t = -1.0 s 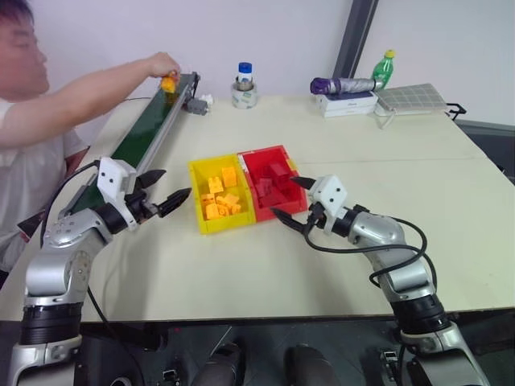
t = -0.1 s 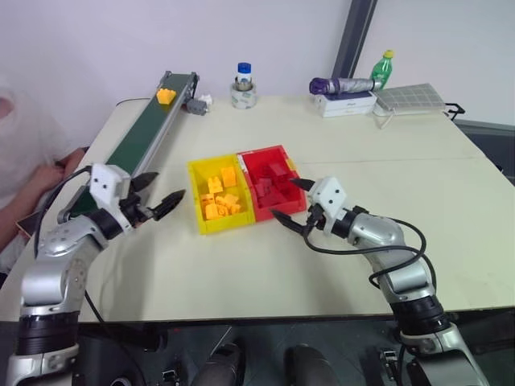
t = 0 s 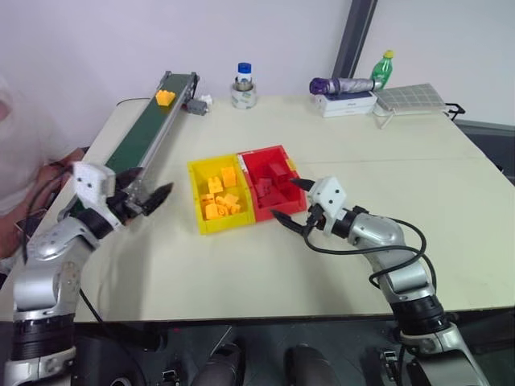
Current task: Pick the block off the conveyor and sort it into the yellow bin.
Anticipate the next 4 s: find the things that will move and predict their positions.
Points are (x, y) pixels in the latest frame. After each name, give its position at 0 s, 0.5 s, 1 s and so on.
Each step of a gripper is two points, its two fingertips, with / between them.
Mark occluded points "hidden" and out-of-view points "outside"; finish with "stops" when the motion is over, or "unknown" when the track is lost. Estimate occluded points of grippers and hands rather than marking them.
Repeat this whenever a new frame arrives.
yellow toy block: (165, 98) (159, 108) (152, 118) (145, 128) (138, 139) (129, 153) (136, 166) (172, 177) (207, 188)
left gripper: (143, 167)/(173, 183) (110, 176)/(145, 186) (78, 185)/(118, 189) (68, 185)/(110, 188) (76, 180)/(116, 183) (86, 169)/(122, 171) (106, 161)/(139, 164) (148, 161)/(178, 166) (190, 162)/(217, 168)

